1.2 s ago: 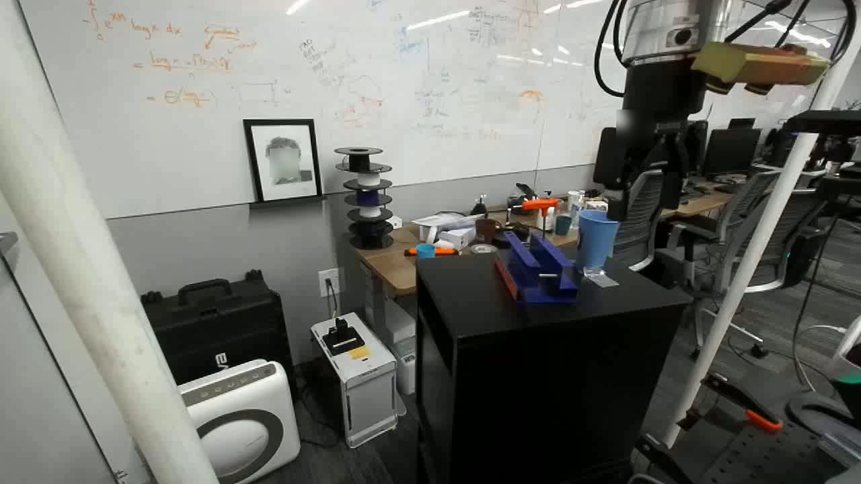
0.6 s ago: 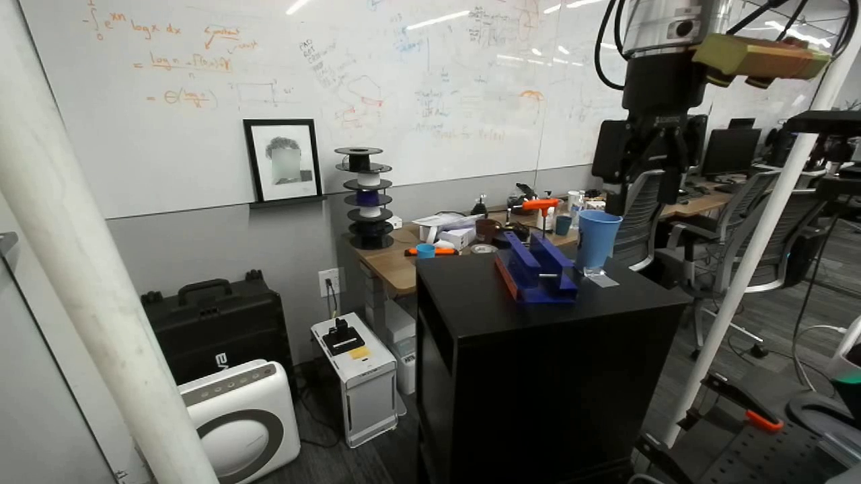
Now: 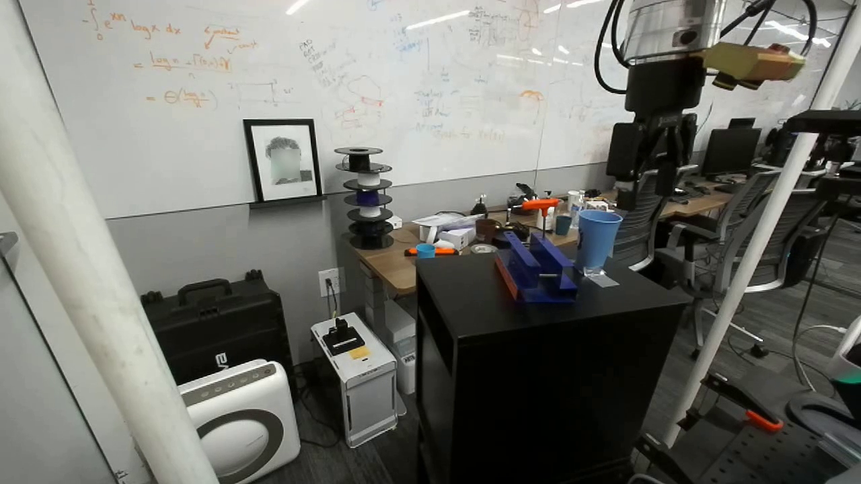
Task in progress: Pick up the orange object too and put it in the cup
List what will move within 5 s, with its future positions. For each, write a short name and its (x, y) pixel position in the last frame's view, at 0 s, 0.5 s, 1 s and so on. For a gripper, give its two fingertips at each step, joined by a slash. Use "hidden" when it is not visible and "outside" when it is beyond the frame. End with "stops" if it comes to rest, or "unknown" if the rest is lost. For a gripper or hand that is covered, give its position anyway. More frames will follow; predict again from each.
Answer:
orange T-handle hex key: (541, 211) (541, 211) (541, 211) (541, 211) (541, 211) (550, 209) (556, 208) (556, 209) (556, 210) (555, 209) (553, 197)
gripper: (660, 197)/(625, 211) (644, 167)/(631, 179) (596, 168)/(596, 183) (554, 173)/(558, 189) (534, 192)/(541, 207) (528, 203)/(533, 211) (543, 202)/(546, 208) (547, 187)/(555, 204) (552, 193)/(561, 211) (559, 204)/(563, 213) (561, 204)/(563, 208)

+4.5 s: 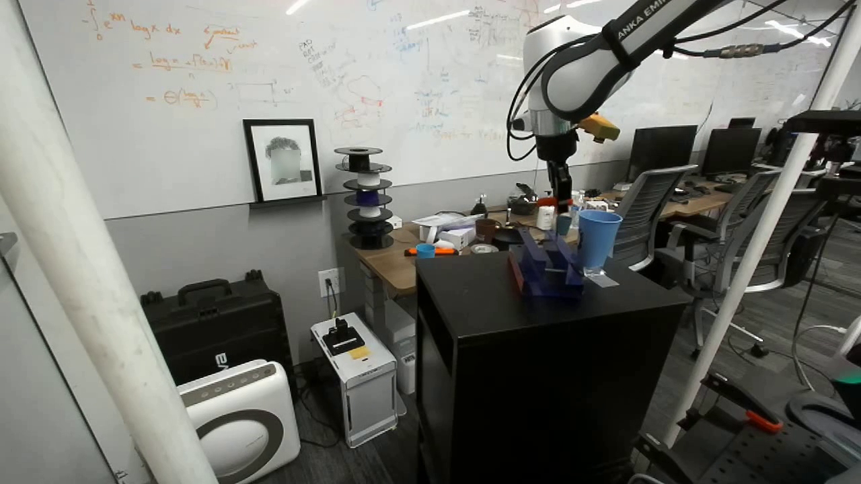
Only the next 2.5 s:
orange T-handle hex key: (556, 210) (553, 198) (554, 187) (579, 180) (604, 172) (620, 167)
gripper: (559, 204)/(563, 213) (561, 204)/(563, 209) (553, 178)/(555, 183) (558, 138)/(559, 143) (599, 143)/(599, 148) (636, 168)/(635, 173)

